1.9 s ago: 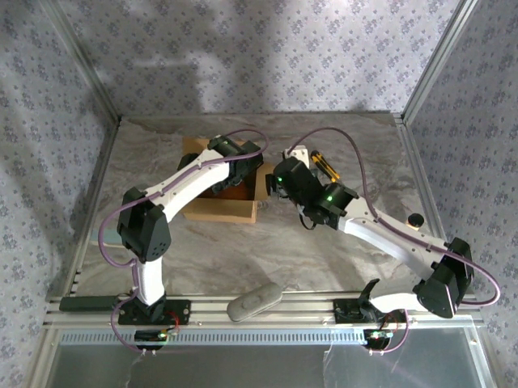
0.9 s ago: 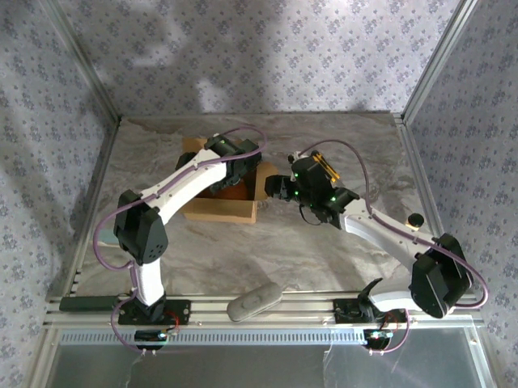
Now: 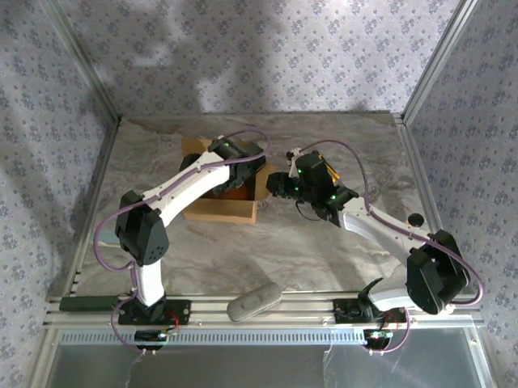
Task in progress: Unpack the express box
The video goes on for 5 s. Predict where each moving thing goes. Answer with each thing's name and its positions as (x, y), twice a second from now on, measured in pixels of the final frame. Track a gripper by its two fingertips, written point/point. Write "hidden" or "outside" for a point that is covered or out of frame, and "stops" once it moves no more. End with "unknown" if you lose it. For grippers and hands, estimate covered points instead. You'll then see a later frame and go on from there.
brown cardboard box: (221, 183) (221, 183) (223, 183) (224, 183) (228, 179) (234, 172) (240, 165) stops
orange plush toy: (222, 191) (222, 191) (224, 190) (225, 190) (229, 185) (234, 178) (240, 171) stops
robot's left gripper: (185, 168)/(204, 178) (184, 170)/(202, 181) (174, 168)/(193, 178) (143, 176)/(168, 177) (153, 185)/(177, 181) (163, 173)/(185, 168) (168, 171)/(190, 167) (165, 170)/(189, 165) (160, 166)/(184, 160) (155, 169)/(178, 161) (151, 171)/(174, 163)
robot's right gripper: (267, 181)/(269, 181) (267, 180)/(267, 180) (269, 180)/(269, 180) (273, 180)/(273, 180) (276, 176)/(277, 176) (281, 159)/(281, 159) (277, 158)/(293, 161) (286, 142)/(306, 147) (252, 119)/(275, 120) (229, 151)/(246, 151) (230, 171)/(249, 171)

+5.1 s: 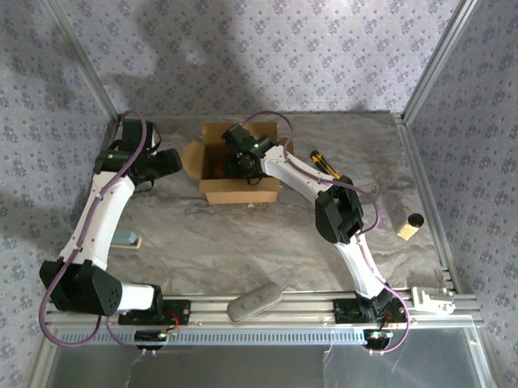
orange plush toy: (240, 171) (240, 171) (240, 171) (238, 171) (237, 165) (235, 153) (233, 141) (243, 172) (253, 200) (261, 214) (267, 227)
robot's left gripper: (151, 171)/(174, 163) (151, 173)/(174, 164) (151, 176)/(174, 168) (151, 179)/(174, 170) (151, 181)/(174, 172) (151, 181)/(174, 172) (151, 181)/(174, 172) (147, 175)/(170, 165) (139, 183)/(163, 171) (142, 194)/(165, 181) (144, 191)/(166, 178)
robot's right gripper: (231, 172)/(250, 173) (232, 173)/(249, 175) (240, 175)/(241, 175) (240, 172)/(240, 172) (237, 158)/(237, 158) (235, 140)/(235, 140) (234, 131)/(234, 131) (238, 146)/(239, 146) (262, 199)/(262, 199) (271, 224)/(271, 224) (267, 221)/(267, 221)

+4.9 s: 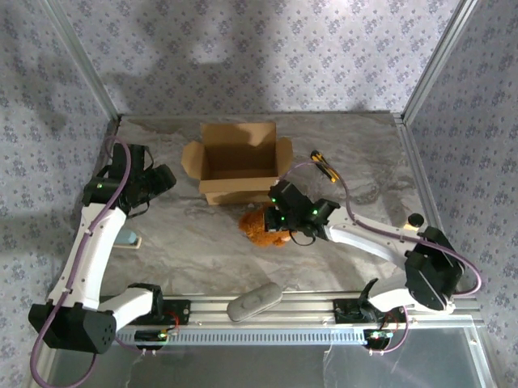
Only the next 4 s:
robot's left gripper: (145, 192)/(167, 179) (144, 190)/(167, 176) (143, 188)/(168, 175) (126, 179)/(157, 166) (124, 186)/(154, 175) (127, 192)/(156, 183) (141, 195)/(169, 190) (143, 190)/(171, 186) (143, 190)/(171, 186)
robot's right gripper: (267, 220)/(267, 220) (264, 220)/(275, 220) (288, 210)/(317, 212) (336, 168)/(368, 175) (355, 178)/(384, 186) (353, 178)/(382, 183) (349, 190)/(377, 193) (347, 187)/(375, 189) (347, 187)/(375, 189)

